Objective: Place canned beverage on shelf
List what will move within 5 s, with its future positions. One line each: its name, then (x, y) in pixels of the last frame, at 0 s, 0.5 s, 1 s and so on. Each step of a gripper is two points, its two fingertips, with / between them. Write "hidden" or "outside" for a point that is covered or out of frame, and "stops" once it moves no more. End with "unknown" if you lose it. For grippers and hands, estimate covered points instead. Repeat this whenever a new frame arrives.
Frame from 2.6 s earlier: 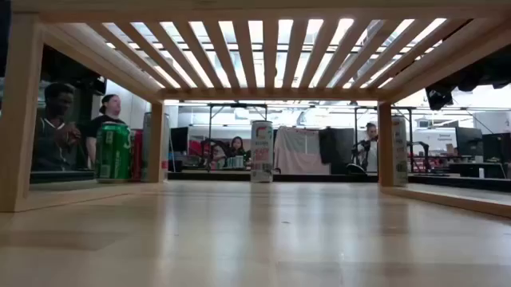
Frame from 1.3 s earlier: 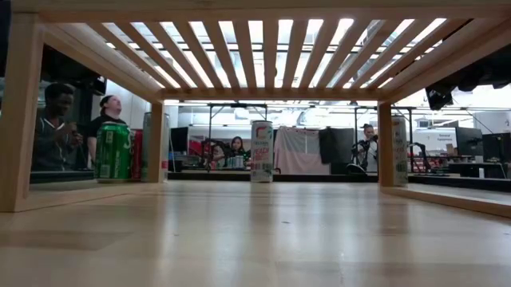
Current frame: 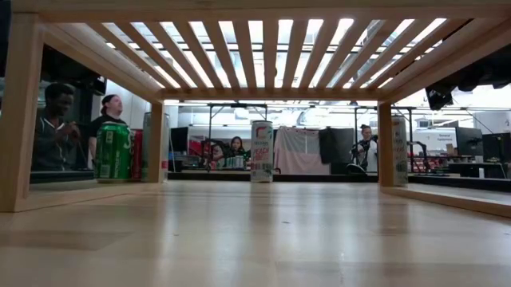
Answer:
left gripper: (89, 92)/(104, 95) (89, 92)/(104, 95) (89, 84)/(104, 87) (103, 63)/(119, 66) (127, 59)/(151, 60) (137, 67)/(168, 70) (135, 79)/(171, 85) (134, 92)/(173, 99) (133, 96)/(175, 102) (139, 114)/(168, 111) (142, 119)/(170, 115)

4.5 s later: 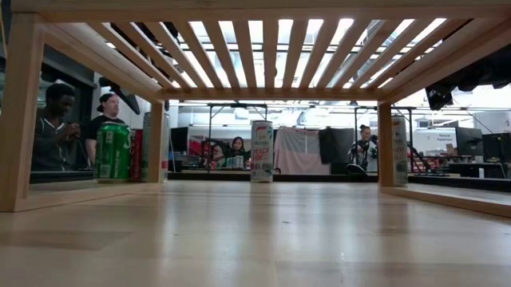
slim silver can: (156, 147) (157, 147) (158, 147) (160, 147) (161, 148) (161, 148) (161, 148) (164, 109) (169, 65) (180, 38) (184, 44)
left gripper: (139, 114)/(168, 111) (142, 119)/(170, 115) (147, 115)/(177, 111) (152, 114)/(177, 111) (156, 114)/(170, 115) (155, 121)/(165, 118) (152, 132)/(162, 121) (155, 96)/(167, 85) (160, 52)/(175, 43) (168, 24)/(185, 18) (172, 29)/(190, 22)

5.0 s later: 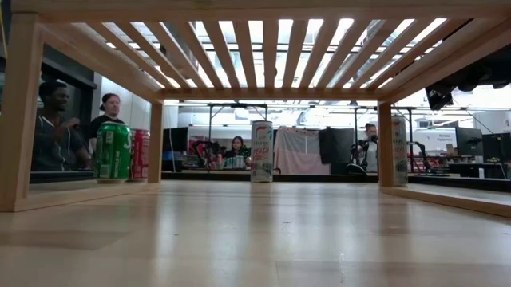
left gripper: (172, 29)/(190, 22) (172, 32)/(190, 26) (168, 34)/(191, 27) (161, 33)/(193, 26) outside outside outside outside outside outside outside
right gripper: (432, 109)/(439, 109) (432, 109)/(439, 109) (432, 109)/(439, 109) (432, 109)/(440, 109) (433, 110)/(441, 110) (430, 102)/(438, 102) (412, 61)/(423, 61) (364, 32)/(375, 32) (298, 35)/(310, 36) (248, 40)/(263, 43) (210, 34)/(231, 43)

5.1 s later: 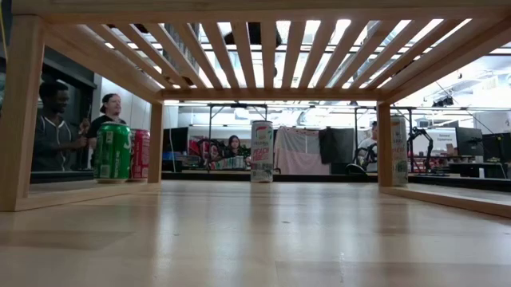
slim silver can: (185, 50) (185, 50) (187, 49) (189, 48) (192, 26) (188, 6) (184, 3) (181, 3) (180, 4) (183, 5) (188, 6)
right gripper: (204, 32)/(226, 43) (180, 26)/(206, 37) (180, 26)/(202, 35) (180, 27)/(199, 33) (184, 6)/(202, 13) outside outside outside outside outside outside

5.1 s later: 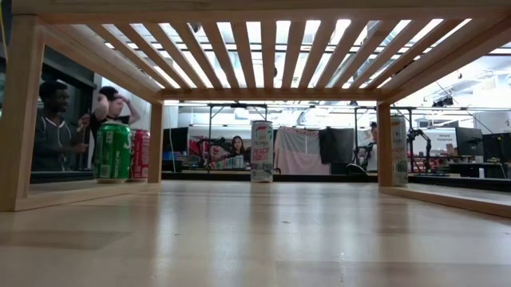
slim silver can: (189, 6) (195, 11) (199, 14) (198, 17) (185, 26) (172, 41) (169, 49) stops
right gripper: outside outside (194, 3)/(211, 8) (193, 5)/(210, 10) (180, 11)/(198, 17) (168, 25)/(186, 31) (165, 32)/(184, 38) (165, 33)/(184, 39) (164, 32)/(185, 40) (162, 28)/(192, 44) (177, 34)/(205, 52)

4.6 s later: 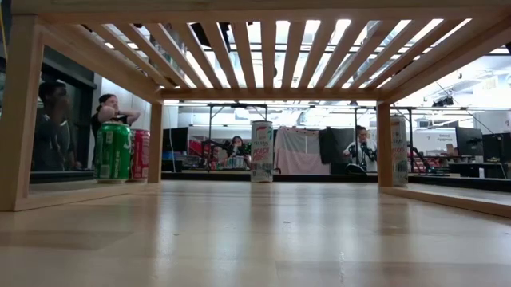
white Celsius peach can: (262, 151) (262, 151) (262, 151) (262, 151) (262, 151) (262, 151) (262, 151) (263, 147) (271, 37) hidden hidden
right gripper: (162, 27)/(194, 45) (181, 36)/(207, 54) (207, 48)/(227, 63) (249, 53)/(262, 65) (265, 83)/(279, 91) (258, 120)/(277, 124) (255, 136)/(273, 137) (255, 127)/(275, 124) (267, 14)/(287, 16) outside outside

